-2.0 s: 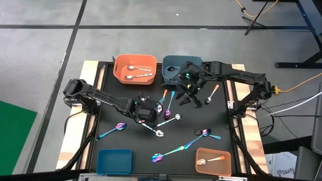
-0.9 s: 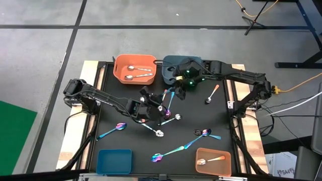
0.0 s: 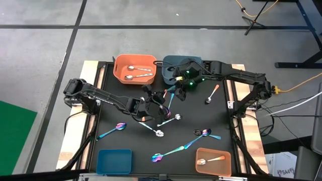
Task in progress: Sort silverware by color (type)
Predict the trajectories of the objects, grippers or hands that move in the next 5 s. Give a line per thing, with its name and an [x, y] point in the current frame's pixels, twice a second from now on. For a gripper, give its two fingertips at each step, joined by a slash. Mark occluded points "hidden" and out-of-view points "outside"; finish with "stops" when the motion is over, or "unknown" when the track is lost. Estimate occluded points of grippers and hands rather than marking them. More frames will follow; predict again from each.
black spoon with teal handle: [168, 90] [168, 90] [168, 90] [168, 90] [171, 86] [175, 78] [178, 69] [181, 70] stops
robot's right gripper: [170, 93]/[172, 88] [171, 91]/[171, 89] [171, 89]/[171, 89] [172, 89]/[172, 89] [176, 83]/[176, 83] [184, 68]/[184, 68] [186, 63]/[186, 63] [185, 69]/[185, 69] [187, 71]/[187, 71] stops

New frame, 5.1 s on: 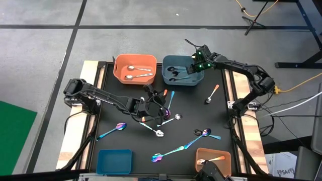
black spoon with teal handle: [183, 71] [182, 72] [182, 72] [181, 73] [179, 77] stops
robot's left gripper: [165, 90]/[167, 94] [165, 90]/[167, 94] [165, 90]/[167, 94] [163, 91]/[166, 94] [161, 97]/[163, 100] [156, 98]/[158, 102] stops
robot's right gripper: [187, 71]/[187, 71] [187, 71]/[187, 71] [186, 71]/[188, 71] [186, 71]/[188, 71] [186, 69]/[189, 68] [189, 67]/[191, 66] [192, 79]/[193, 75] [199, 93]/[198, 89] [211, 97]/[210, 93] [216, 97]/[214, 94] [212, 98]/[210, 95]

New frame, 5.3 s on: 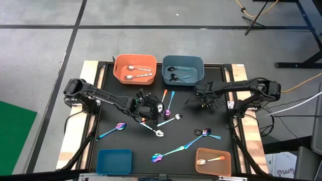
silver spoon with orange handle: hidden hidden hidden hidden hidden [210, 106] [213, 121] [215, 142] [216, 159] stops
robot's right gripper: [213, 97]/[211, 94] [215, 96]/[213, 93] [214, 96]/[213, 95] [214, 96]/[213, 96] [208, 99]/[208, 99] [209, 103]/[209, 103] [209, 121]/[209, 121] [218, 143]/[218, 143] [218, 157]/[218, 157] [214, 161]/[214, 161] [219, 159]/[219, 159]

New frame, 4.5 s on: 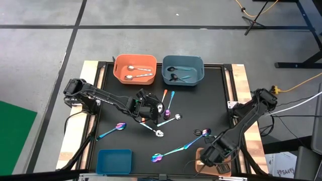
robot's left gripper: [156, 99]/[158, 102] [156, 99]/[158, 102] [156, 99]/[158, 102] [156, 99]/[158, 102] [156, 99]/[158, 102] [156, 100]/[158, 104] [156, 111]/[157, 115] [155, 125]/[154, 129] [154, 128]/[153, 132] stops

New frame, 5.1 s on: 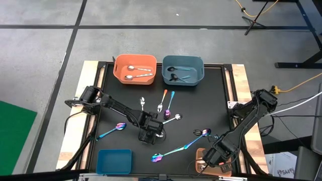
silver spoon with white patterned handle: [152, 129] [153, 128] [161, 119] [170, 110] [177, 102] [181, 97] [180, 96] [180, 94] stops
robot's left gripper: [153, 129]/[153, 130] [153, 129]/[153, 130] [154, 129]/[154, 129] [167, 116]/[167, 116] [183, 98]/[183, 98] [184, 92]/[184, 93] [184, 90]/[184, 91] [183, 89]/[183, 89] [183, 89]/[183, 89] [183, 89]/[183, 89] [180, 87]/[182, 90]
robot's right gripper: [219, 159]/[217, 156] [217, 156]/[215, 153] [206, 143]/[205, 139] [199, 117]/[199, 113] [189, 105]/[190, 101] [184, 105]/[184, 101] [181, 100]/[182, 97] [177, 99]/[179, 96] [176, 95]/[178, 93] stops

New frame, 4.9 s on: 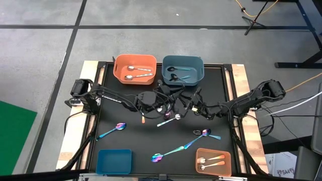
silver spoon with white patterned handle: [179, 94] [174, 96] [172, 80] [177, 79] [183, 93] [187, 105] [187, 109] [188, 114] [188, 118] [185, 118] [185, 118]
robot's left gripper: [182, 88]/[183, 90] [163, 90]/[164, 93] [148, 93]/[148, 97] [153, 89]/[154, 92] [169, 96]/[169, 100] [182, 104]/[182, 110] [186, 112]/[185, 118] [186, 114]/[185, 119] [186, 114]/[185, 119] [186, 113]/[185, 117] [185, 116]/[185, 116]
robot's right gripper: [177, 94]/[177, 94] [171, 94]/[171, 94] [166, 78]/[166, 78] [175, 79]/[175, 79] [188, 98]/[188, 98] [192, 110]/[192, 110] [197, 122]/[197, 122] [192, 123]/[192, 123] [190, 123]/[190, 123] [187, 123]/[187, 123] [187, 123]/[187, 122]

